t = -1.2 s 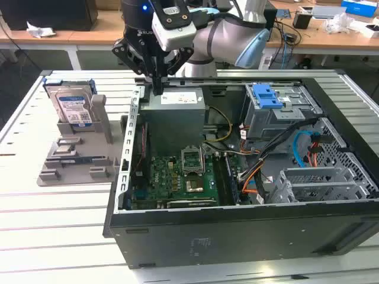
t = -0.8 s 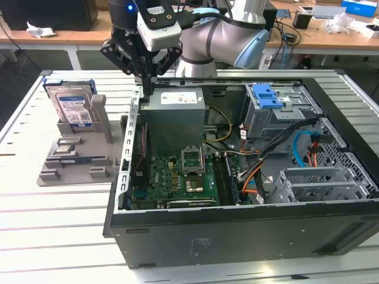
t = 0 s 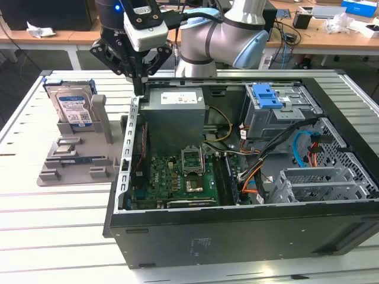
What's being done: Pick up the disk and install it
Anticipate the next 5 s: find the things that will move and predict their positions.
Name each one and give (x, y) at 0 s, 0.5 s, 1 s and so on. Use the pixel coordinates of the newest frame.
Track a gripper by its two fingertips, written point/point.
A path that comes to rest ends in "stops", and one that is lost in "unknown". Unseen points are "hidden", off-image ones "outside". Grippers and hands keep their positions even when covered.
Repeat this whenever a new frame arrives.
gripper: (141, 93)/(140, 93) (137, 94)/(136, 94) (131, 94)/(131, 94) (124, 94)/(124, 94) (120, 94)/(119, 94) (115, 94)/(115, 94) (107, 94)/(107, 94) (100, 94)/(100, 94) (93, 94)/(92, 94) (86, 94)/(85, 94) (81, 95)/(80, 95)

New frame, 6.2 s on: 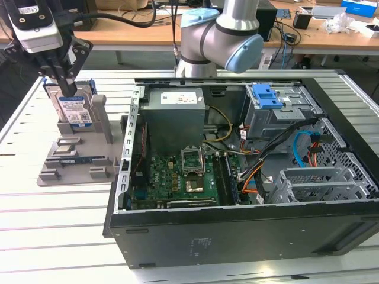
gripper: (71, 95)/(70, 95) (68, 95)/(68, 95) (64, 95)/(64, 95) (61, 91)/(61, 91) (54, 88)/(54, 88) (50, 86)/(50, 86) (46, 84)/(46, 84) (44, 83)/(43, 83) (43, 81)/(42, 81) (43, 79)/(43, 79) (42, 77)/(42, 77)

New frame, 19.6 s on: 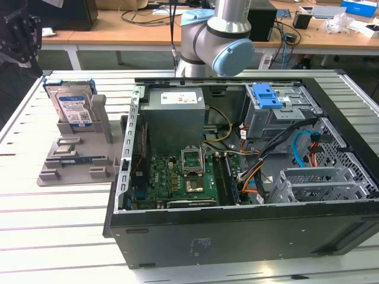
gripper: (36, 76)/(36, 76) (36, 76)/(36, 76) (36, 76)/(36, 76) (36, 76)/(36, 77) (39, 73)/(32, 80) (40, 71)/(31, 81) (43, 66)/(35, 76) (47, 62)/(39, 72) (49, 60)/(41, 69) (53, 59)/(45, 68) (55, 62)/(48, 71)

